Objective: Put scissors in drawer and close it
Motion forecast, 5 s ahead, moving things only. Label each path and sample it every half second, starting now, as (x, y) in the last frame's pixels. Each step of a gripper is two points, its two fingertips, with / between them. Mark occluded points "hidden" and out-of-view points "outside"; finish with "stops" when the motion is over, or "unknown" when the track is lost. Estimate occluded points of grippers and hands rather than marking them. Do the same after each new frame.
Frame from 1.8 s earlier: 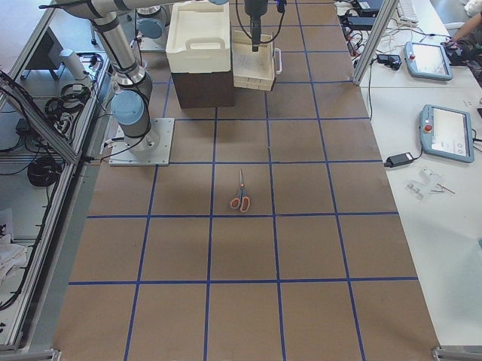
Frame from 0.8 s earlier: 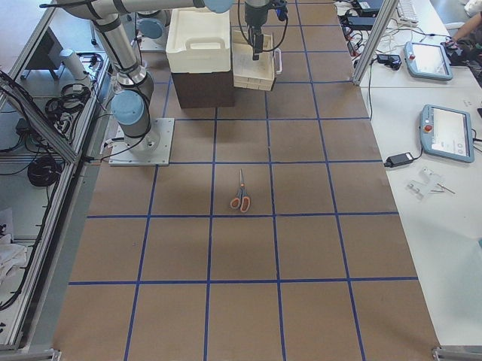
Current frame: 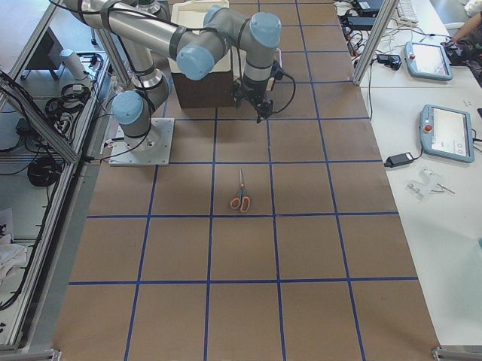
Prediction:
orange-handled scissors: (241, 193) (241, 193) (241, 193) (241, 193) (241, 193) (241, 193) (241, 193) (241, 193) (241, 193) (243, 191) (255, 173)
robot's right gripper: (239, 107)/(258, 121) (229, 150)/(252, 155) (233, 174)/(256, 174) (231, 179)/(253, 178) (234, 187)/(256, 185) (233, 187)/(254, 186) (230, 190)/(251, 190) (229, 193)/(250, 193) (235, 194)/(244, 194) (238, 193)/(246, 193) (247, 189)/(255, 188)

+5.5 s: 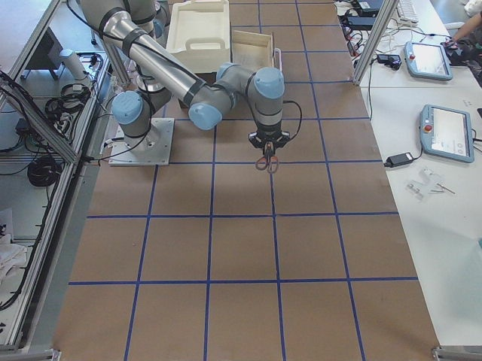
orange-handled scissors: (268, 154) (266, 123) (264, 91) (262, 59) (258, 57) (253, 57) (250, 62) stops
robot's right gripper: (265, 153)/(273, 153) (272, 103)/(280, 102) (265, 73)/(273, 72) (260, 56)/(267, 56) (255, 53)/(262, 53) (251, 57)/(257, 58) (249, 62)/(255, 62) (250, 62)/(257, 63) (248, 61)/(255, 61) (246, 61)/(255, 62) (248, 49)/(267, 52)

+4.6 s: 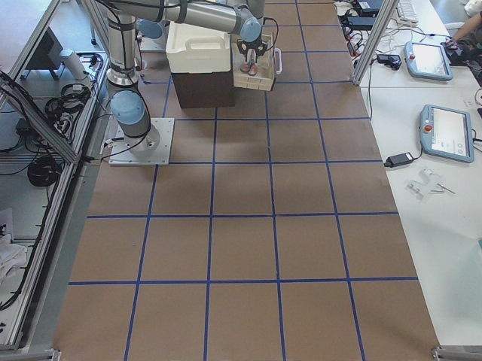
robot's left gripper: outside outside outside (288, 9)/(289, 19) (293, 33)/(297, 44) (292, 51)/(297, 61) (289, 62)/(293, 73) (287, 67)/(291, 78) (287, 69)/(289, 81) (285, 70)/(288, 82) (280, 70)/(281, 81)
robot's right gripper: (246, 60)/(256, 61) (250, 48)/(269, 51) (256, 46)/(276, 53) (257, 40)/(270, 53) (256, 40)/(262, 54) (254, 39)/(258, 53) stops

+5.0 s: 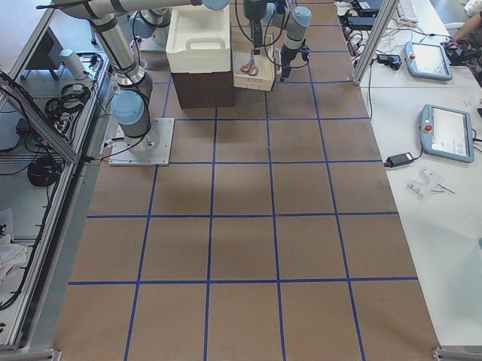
orange-handled scissors: (250, 64) (247, 63) (245, 62) (242, 62) (240, 62) hidden hidden hidden hidden hidden hidden
wooden drawer with white handle: (254, 60) (251, 60) (248, 59) (245, 58) (239, 58) (230, 57) (224, 57) (219, 57) (215, 57) stops
robot's left gripper: (280, 70)/(282, 81) (277, 68)/(279, 79) (274, 63)/(275, 75) (272, 60)/(273, 72) (266, 57)/(267, 69) (254, 56)/(254, 68) (242, 52)/(241, 64) (243, 48)/(242, 60) (256, 39)/(256, 51) (263, 14)/(262, 25) outside/(255, 5)
robot's right gripper: (254, 39)/(257, 54) (254, 40)/(257, 54) (254, 40)/(257, 55) (254, 40)/(257, 55) (254, 40)/(257, 55) (254, 40)/(257, 54) (254, 40)/(257, 55) (254, 40)/(257, 55) (254, 40)/(257, 54) (253, 31)/(256, 47) (251, 29)/(254, 44)

